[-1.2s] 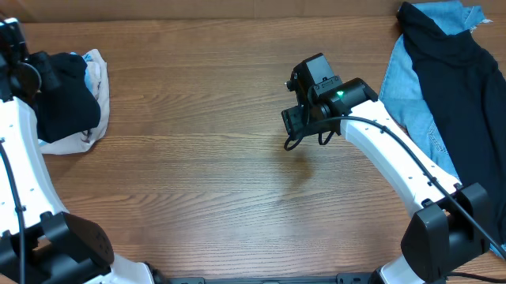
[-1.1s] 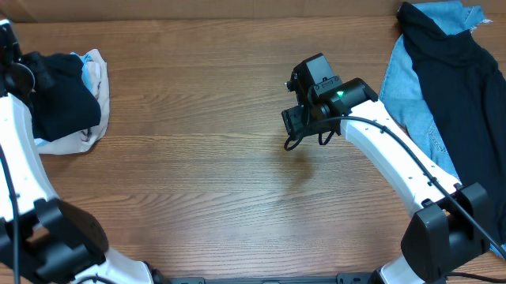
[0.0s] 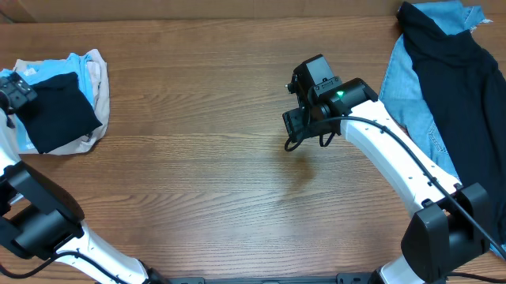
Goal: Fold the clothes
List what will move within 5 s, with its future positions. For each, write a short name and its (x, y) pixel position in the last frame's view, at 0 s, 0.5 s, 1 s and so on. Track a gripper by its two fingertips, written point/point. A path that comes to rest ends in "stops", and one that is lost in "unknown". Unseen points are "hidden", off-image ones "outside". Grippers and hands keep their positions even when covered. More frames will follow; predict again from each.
robot's left gripper: outside/(22, 91) (41, 51)/(85, 35) (139, 68)/(183, 65) (140, 98)/(184, 95) (131, 140)/(177, 137) (136, 166)/(179, 162) (141, 168)/(183, 165) (145, 172)/(186, 169) stops
robot's right gripper: (290, 131)/(314, 123) (290, 98)/(328, 96) (328, 82)/(366, 86) (349, 98)/(387, 107) (359, 131)/(401, 136) (356, 136)/(398, 142) (361, 148)/(403, 153) (360, 161)/(400, 160) (356, 161)/(396, 158) stops

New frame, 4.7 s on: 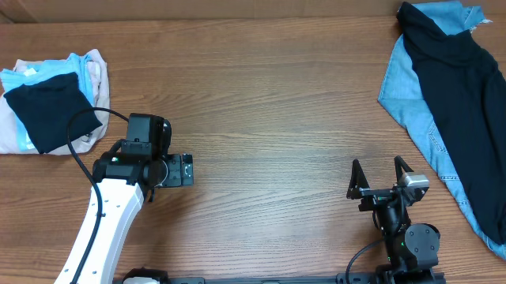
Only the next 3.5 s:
robot's left gripper: (147, 174)/(187, 171) (145, 172)/(186, 169) (136, 172)/(179, 169) (136, 164)/(178, 163) (140, 167)/(181, 166) stops

